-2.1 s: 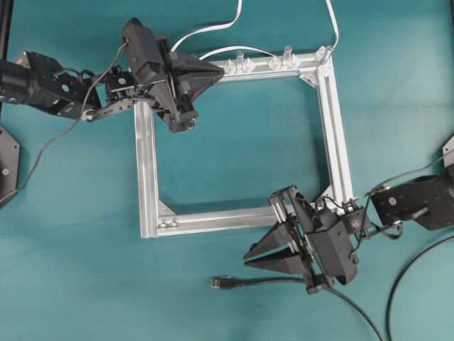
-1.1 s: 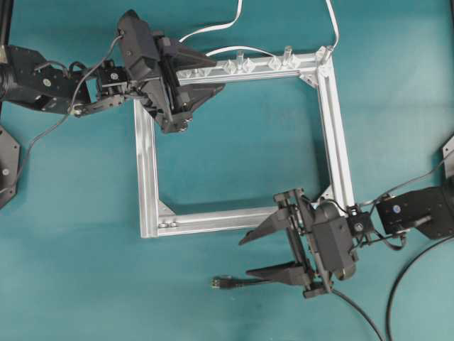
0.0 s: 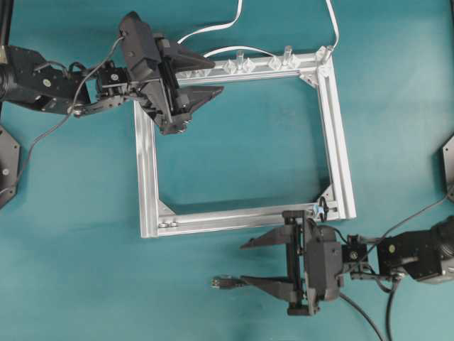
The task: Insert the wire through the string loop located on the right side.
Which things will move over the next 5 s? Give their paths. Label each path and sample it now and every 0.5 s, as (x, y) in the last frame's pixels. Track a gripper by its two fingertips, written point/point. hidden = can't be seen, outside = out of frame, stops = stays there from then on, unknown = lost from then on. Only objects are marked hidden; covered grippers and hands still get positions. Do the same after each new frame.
black USB cable: (338, 293) (338, 293) (338, 293) (338, 293) (338, 293) (338, 293) (339, 291) (341, 290) (344, 289) (357, 286) (384, 285)
robot's right gripper: (242, 285)/(242, 246) (247, 298)/(245, 260) (243, 300)/(241, 263) (240, 302)/(238, 266) (242, 291)/(241, 281) (244, 289)/(243, 284) (246, 283)/(246, 278) (245, 288)/(245, 282) (247, 289)/(246, 283) (268, 283)/(268, 277) (312, 280)/(311, 275)

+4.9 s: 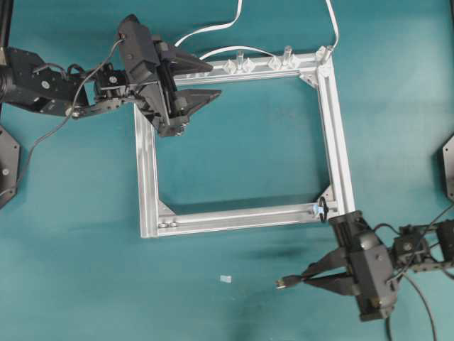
black USB cable: (380, 286) (392, 279) (395, 268) (398, 265) (399, 256) (399, 246) stops
robot's left gripper: (209, 63)/(221, 96) (209, 64)/(221, 96) (208, 67)/(220, 99) (207, 67)/(219, 99) (208, 71)/(220, 103) stops
robot's right gripper: (305, 283)/(304, 277) (339, 273)/(337, 267) (367, 256)/(365, 250) (376, 249)/(374, 243) (371, 229)/(370, 224) (366, 208)/(365, 203) (366, 207)/(365, 202) (365, 207)/(365, 202) (366, 207)/(365, 202) (365, 207)/(365, 202) (355, 210)/(354, 205)

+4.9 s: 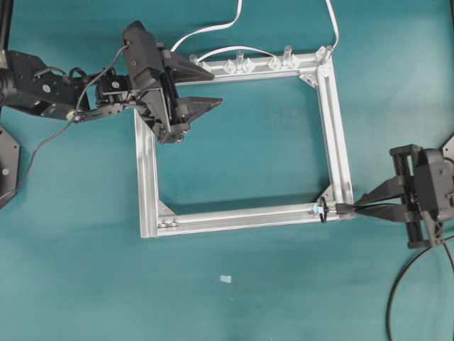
black USB cable: (401, 247) (397, 250) (392, 249) stops
robot's left gripper: (210, 72)/(221, 104) (210, 76)/(221, 108) (210, 80)/(220, 111) (215, 104)/(223, 137) (220, 158)/(225, 190) (221, 175)/(226, 208) (258, 195)/(263, 228) (304, 198)/(309, 231) (315, 200)/(318, 218) (315, 204)/(317, 219) (315, 205)/(317, 219)
robot's right gripper: (359, 209)/(358, 204) (338, 210)/(338, 205) (327, 213)/(326, 207) (326, 212)/(326, 206) (325, 210)/(325, 205) (325, 210)/(325, 205) (325, 210)/(325, 204) (325, 210)/(325, 204) (325, 209)/(324, 204) (325, 211)/(324, 206) (327, 216)/(326, 210)

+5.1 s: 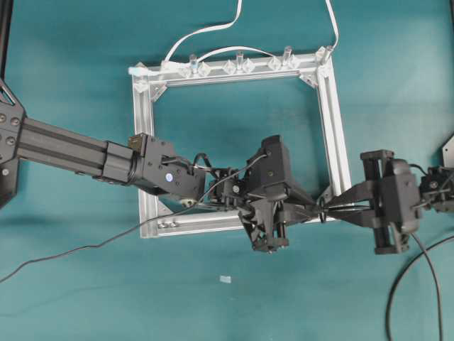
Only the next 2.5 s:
black USB cable: (392, 249) (390, 249) (389, 249) (380, 248) (356, 247) (342, 246)
robot's left gripper: (315, 205)/(316, 219) (313, 207)/(315, 221) (313, 207)/(315, 221) (299, 206)/(301, 220) (239, 200)/(239, 215) (191, 218)/(191, 233)
robot's right gripper: (329, 216)/(328, 209) (358, 220)/(352, 188) (364, 218)/(358, 185) (364, 218)/(358, 185) (359, 219)/(354, 186) (353, 221)/(348, 189)

